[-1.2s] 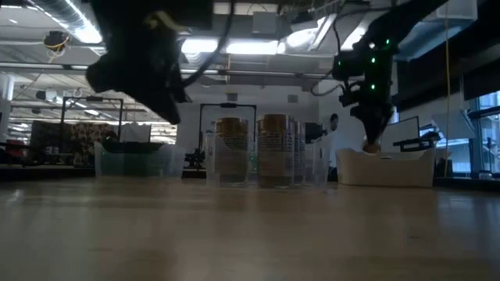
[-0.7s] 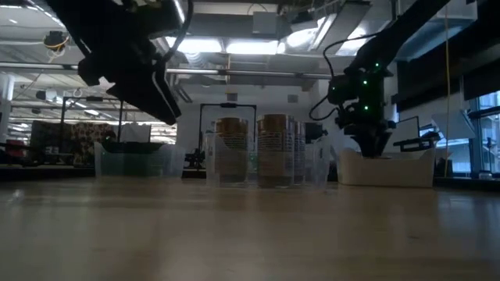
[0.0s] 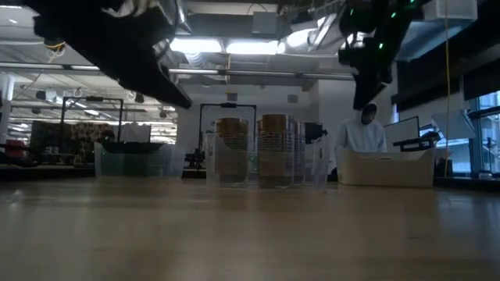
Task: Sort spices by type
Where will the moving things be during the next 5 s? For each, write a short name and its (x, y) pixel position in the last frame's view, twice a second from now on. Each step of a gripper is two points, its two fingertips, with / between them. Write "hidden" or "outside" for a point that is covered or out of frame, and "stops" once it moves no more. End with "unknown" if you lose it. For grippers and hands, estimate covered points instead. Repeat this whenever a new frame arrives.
robot's left gripper: (191, 108)/(188, 107) (168, 101)/(166, 92) (151, 95)/(149, 91) (144, 78)/(144, 77) (126, 60)/(125, 59) (125, 64)/(125, 63) stops
robot's right gripper: (357, 112)/(361, 112) (343, 81)/(343, 83) (366, 83)/(366, 84) (385, 80)/(385, 81) (390, 80)/(390, 80) stops

